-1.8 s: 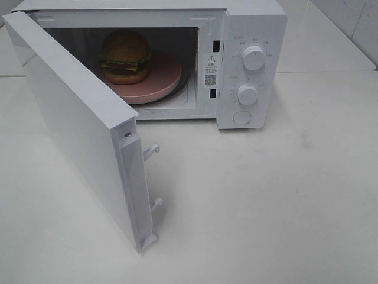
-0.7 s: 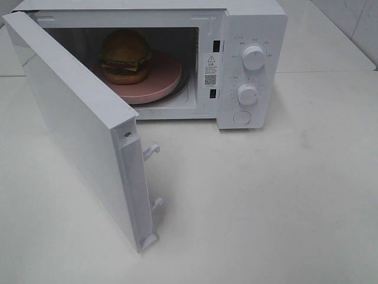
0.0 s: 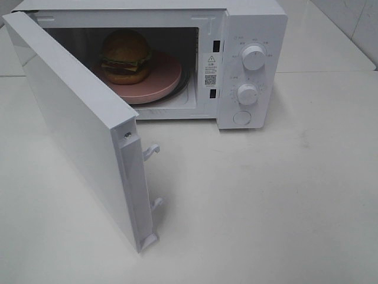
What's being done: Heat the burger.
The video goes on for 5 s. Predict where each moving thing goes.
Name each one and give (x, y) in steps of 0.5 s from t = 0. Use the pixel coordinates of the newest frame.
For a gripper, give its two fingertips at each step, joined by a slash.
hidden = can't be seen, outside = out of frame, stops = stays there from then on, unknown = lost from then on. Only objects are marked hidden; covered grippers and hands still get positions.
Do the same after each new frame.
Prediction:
white microwave door: (86, 127) (86, 127) (86, 127) (86, 127) (86, 127) (86, 127) (86, 127) (95, 119) (109, 103) (114, 92) (119, 82)
left gripper: outside outside outside outside outside outside outside (59, 116)/(9, 113) (99, 103)/(36, 99) (131, 88)/(69, 86) (163, 74)/(102, 72)

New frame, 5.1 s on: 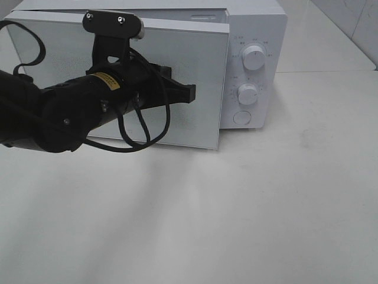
white microwave door: (120, 80) (120, 76) (120, 74) (120, 73) stops
left gripper: (169, 71)/(109, 70) (182, 67)/(122, 66) (192, 67)/(133, 64) (199, 70)/(141, 66) (209, 73)/(153, 69) (213, 73)/(159, 68) (216, 72)/(162, 66) (219, 77)/(166, 70) (220, 110)/(166, 98) (190, 152)/(132, 132) (172, 177)/(111, 153)

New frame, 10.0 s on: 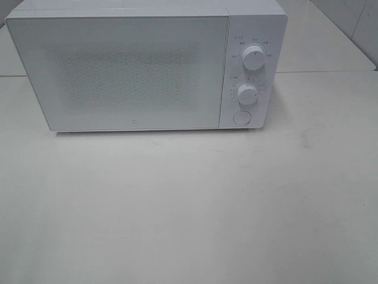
right gripper: outside outside outside (361, 75)/(377, 71) (343, 69)/(377, 66) (354, 77)/(377, 76) (349, 92)/(377, 91) (333, 110)/(377, 110) (308, 130)/(377, 131) (263, 119)/(333, 119) (242, 110)/(306, 109)

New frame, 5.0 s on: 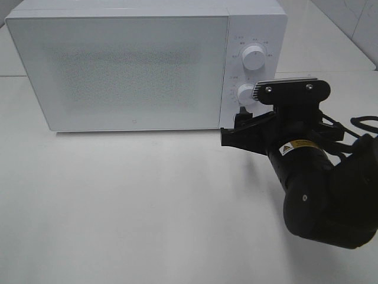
right gripper: (242, 110)/(306, 109) (235, 98)/(294, 98) (232, 90)/(287, 90) (229, 88)/(279, 89) (230, 88)/(271, 89) (235, 89)/(263, 90) (238, 89)/(258, 91) (238, 88)/(258, 93) (242, 86)/(254, 100) (247, 85)/(251, 102) (252, 85)/(248, 104)

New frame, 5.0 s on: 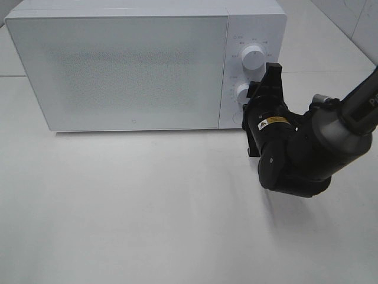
right gripper: (252, 85)/(248, 104) (253, 85)/(247, 104) (253, 85)/(247, 104) (249, 86)/(254, 111) (245, 87)/(261, 118) (237, 92)/(265, 127) (216, 135)/(241, 111) (203, 165)/(217, 134) (234, 170)/(259, 130) outside outside

